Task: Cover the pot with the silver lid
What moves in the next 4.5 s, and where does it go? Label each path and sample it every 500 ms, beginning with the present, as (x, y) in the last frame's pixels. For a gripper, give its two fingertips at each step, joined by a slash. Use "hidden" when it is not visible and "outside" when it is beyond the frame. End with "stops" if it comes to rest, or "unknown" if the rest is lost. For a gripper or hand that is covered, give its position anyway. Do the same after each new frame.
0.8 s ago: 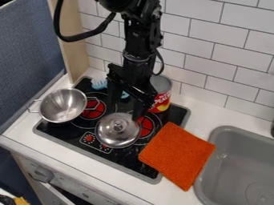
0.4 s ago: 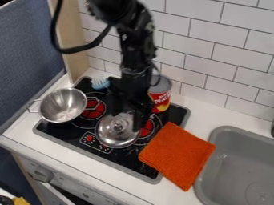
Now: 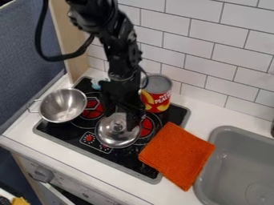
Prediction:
silver lid: (118, 130) (118, 130) (119, 130) (123, 129) (126, 128) (105, 121) (85, 115) (64, 108) (62, 104) (61, 105)
black robot gripper: (108, 116)/(129, 131) (111, 125)/(128, 135) (115, 129)/(128, 136) (117, 126)/(128, 132) (120, 123)/(129, 128) (99, 117)/(109, 121) (79, 111)/(88, 114) (58, 104)/(68, 107) (54, 100)/(65, 102) (51, 102)/(71, 105)

